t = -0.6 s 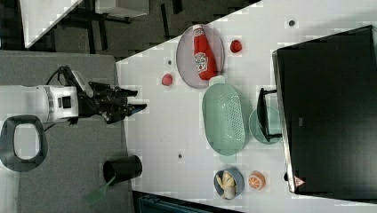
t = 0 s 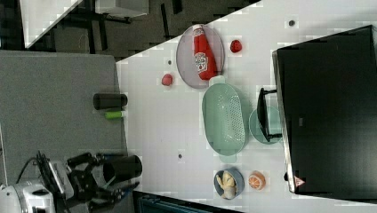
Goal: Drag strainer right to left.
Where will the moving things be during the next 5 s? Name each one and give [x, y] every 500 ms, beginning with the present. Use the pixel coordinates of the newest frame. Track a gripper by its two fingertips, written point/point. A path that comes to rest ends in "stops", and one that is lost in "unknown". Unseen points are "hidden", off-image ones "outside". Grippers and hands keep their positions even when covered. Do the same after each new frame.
green oval strainer: [225, 119] [225, 119] [224, 119] [221, 119] [218, 119] [213, 120] [202, 126] [192, 126] [182, 125] [174, 127] [165, 130]
black two-finger gripper: [125, 156]/[140, 184] [175, 141]/[184, 167] [213, 127]/[218, 151] [217, 112]/[223, 135] [214, 110]/[220, 132] [210, 111]/[214, 133] [200, 117]/[205, 138] [190, 117]/[194, 137] [181, 115]/[183, 136] [173, 117]/[175, 136] [165, 118]/[166, 137]

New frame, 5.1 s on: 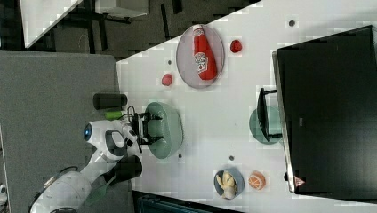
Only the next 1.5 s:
green oval strainer: [163, 130] [160, 131] [158, 132] [155, 133]
black two-finger gripper: [163, 118]/[164, 137] [161, 120]/[162, 139] [159, 122]/[160, 141] [157, 124]/[157, 143]

